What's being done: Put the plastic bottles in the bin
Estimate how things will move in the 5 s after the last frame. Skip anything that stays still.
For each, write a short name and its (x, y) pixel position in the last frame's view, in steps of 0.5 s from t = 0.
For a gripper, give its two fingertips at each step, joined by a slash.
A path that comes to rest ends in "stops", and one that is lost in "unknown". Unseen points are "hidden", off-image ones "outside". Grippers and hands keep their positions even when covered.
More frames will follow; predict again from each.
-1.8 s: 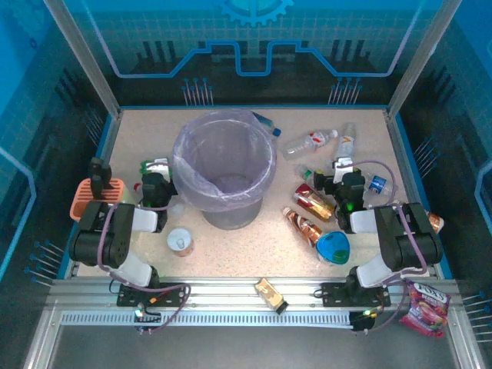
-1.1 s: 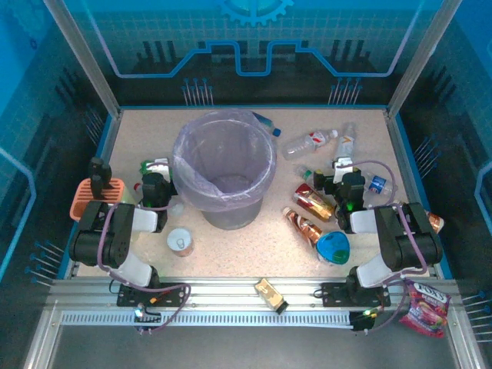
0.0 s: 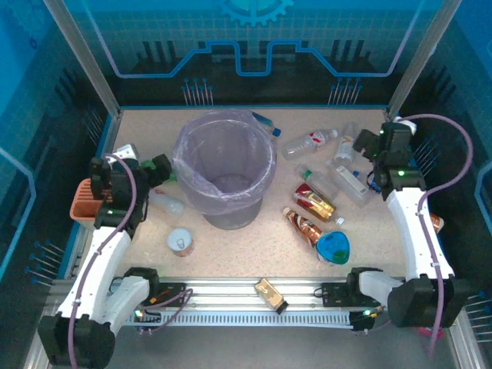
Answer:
brown coffee bottle: (419, 215) (419, 215) hidden (418, 216) hidden hidden hidden (329, 121) (271, 114) (244, 121) (236, 122)
robot's left gripper: (133, 170)/(160, 158) (125, 155)/(154, 142) (135, 154)/(163, 142) (156, 150)/(178, 136) (156, 149)/(178, 136) (156, 145)/(178, 131) (159, 139)/(179, 125) (200, 106)/(219, 97) (237, 103)/(253, 96) (241, 101)/(251, 95) (235, 104)/(246, 100)
robot's right gripper: (367, 138)/(396, 152) (413, 187)/(419, 212) (415, 202)/(416, 225) (409, 204)/(410, 225) (407, 204)/(408, 217) (405, 205)/(406, 214) (375, 173)/(380, 180) (327, 127)/(333, 128) (265, 135)/(269, 132) (246, 138)/(249, 135) (250, 134)/(264, 125)

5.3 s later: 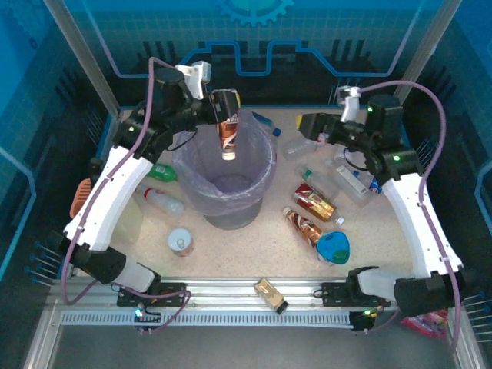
brown coffee bottle: (228, 124) (227, 161) (229, 175) (231, 181) stops
clear bottle with blue label and cap: (377, 184) (377, 184) (377, 184) (377, 184) (376, 183) (375, 176) (372, 147) (328, 129) (275, 136) (262, 131) (248, 129)
robot's left gripper: (224, 102)/(237, 100) (226, 140)/(241, 142) (228, 159)/(242, 161) (226, 161)/(246, 162) (221, 153)/(246, 155) (215, 137)/(241, 140) (223, 133)/(249, 137) (240, 135)/(263, 141) (251, 134)/(270, 142) (264, 139)/(275, 143) (257, 137)/(267, 140)
robot's right gripper: (298, 120)/(318, 120) (357, 143)/(377, 158) (387, 173)/(399, 196) (389, 178)/(392, 203) (385, 175)/(387, 197) (384, 178)/(386, 193) (393, 151)/(398, 166) (331, 112)/(341, 121) (271, 118)/(280, 122) (262, 113)/(270, 117) (264, 109)/(279, 115)

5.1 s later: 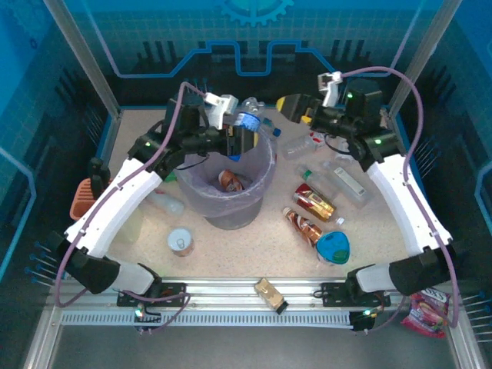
clear bottle with blue label and cap: (245, 128) (230, 151) (228, 170) (226, 175) (223, 177) (220, 178) stops
clear bottle with white and orange label: (346, 145) (346, 145) (346, 145) (346, 144) (347, 144) (347, 144) (352, 141) (357, 138) (325, 114) (260, 125) (252, 127)
robot's left gripper: (246, 136)/(257, 138) (222, 157)/(236, 161) (219, 184)/(232, 189) (217, 183)/(240, 191) (213, 160)/(240, 169) (205, 150)/(234, 157) (205, 145)/(233, 151) (218, 136)/(244, 140) (231, 116)/(248, 109) (241, 109)/(254, 97) (243, 104)/(250, 96)
robot's right gripper: (279, 105)/(295, 112) (330, 130)/(348, 146) (340, 146)/(358, 164) (340, 155)/(360, 173) (349, 161)/(371, 174) (339, 146)/(357, 157) (338, 153)/(351, 160) (347, 146)/(360, 153) (317, 127)/(329, 131) (261, 145)/(271, 145) (252, 147)/(261, 146)

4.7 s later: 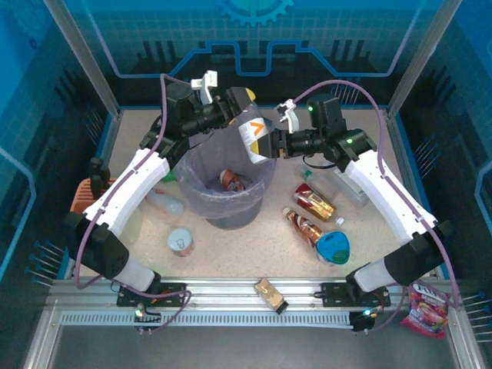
clear bottle with white and orange label: (253, 128) (251, 126) (241, 133) (236, 149) (231, 165) (226, 178) (222, 180) stops
square clear bottle with cream label: (347, 184) (347, 184) (347, 184) (347, 184) (347, 184) (347, 184) (347, 184) (346, 183) (347, 184) (362, 157) (334, 116)
robot's left gripper: (242, 108)/(253, 96) (242, 103)/(249, 96) (231, 108)/(242, 102) (227, 136)/(243, 137) (224, 159)/(240, 162) (223, 162)/(244, 166) (221, 156)/(248, 161) (215, 142)/(244, 147) (205, 136)/(235, 141) (218, 126)/(247, 135) (241, 126)/(266, 140)
robot's right gripper: (254, 148)/(264, 147) (251, 146)/(260, 146) (262, 132)/(278, 132) (324, 140)/(339, 154) (341, 159)/(355, 177) (349, 184)/(358, 208) (361, 181)/(360, 206) (358, 181)/(355, 204) (365, 186)/(363, 200) (383, 156)/(382, 169) (351, 108)/(355, 116)

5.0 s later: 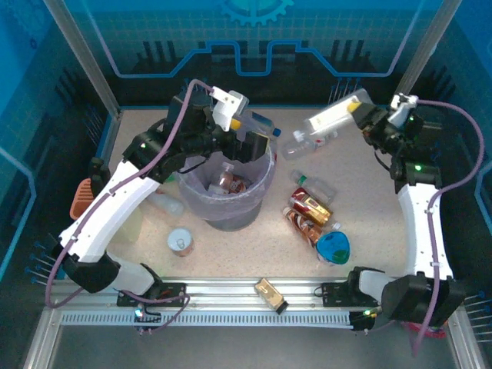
square clear bottle with cream label: (334, 116) (268, 131) (261, 133) (236, 141) (234, 160) (233, 176) (235, 187) stops
robot's left gripper: (240, 126)/(266, 140) (255, 130)/(275, 146) (255, 130)/(266, 137) (229, 137)/(243, 143) (221, 167)/(233, 173) (221, 179)/(235, 185) (218, 176)/(240, 186) (214, 148)/(242, 159) (210, 138)/(240, 148) (210, 138)/(239, 144) (211, 134)/(239, 137)
robot's right gripper: (352, 109)/(357, 117) (280, 116)/(282, 115) (273, 118)/(274, 115) (304, 112)/(314, 109) (323, 145)/(343, 151) (332, 165)/(349, 181) (333, 185)/(344, 206) (320, 175)/(340, 178) (303, 210)/(322, 200) (304, 214)/(322, 206) (305, 204)/(318, 199)

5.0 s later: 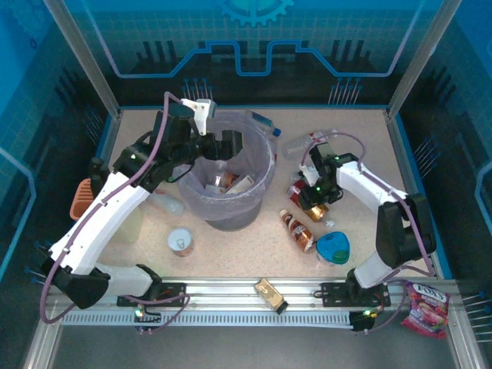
red and gold bottle: (310, 202) (317, 166) (294, 139) (249, 139) (238, 157) (227, 176) (225, 179) stops
brown coffee bottle: (298, 231) (303, 228) (307, 224) stops
robot's left gripper: (210, 135)/(239, 138) (212, 133)/(239, 134) (165, 149)/(188, 142) (180, 163)/(195, 157) stops
robot's right gripper: (305, 206)/(318, 201) (315, 168)/(328, 167) (304, 137)/(315, 136) (233, 145)/(244, 138) (220, 175)/(233, 166) (215, 181)/(235, 167) (222, 152)/(246, 138) (296, 133)/(323, 138) (327, 160)/(346, 181) (325, 173)/(335, 197) (322, 172)/(330, 193)

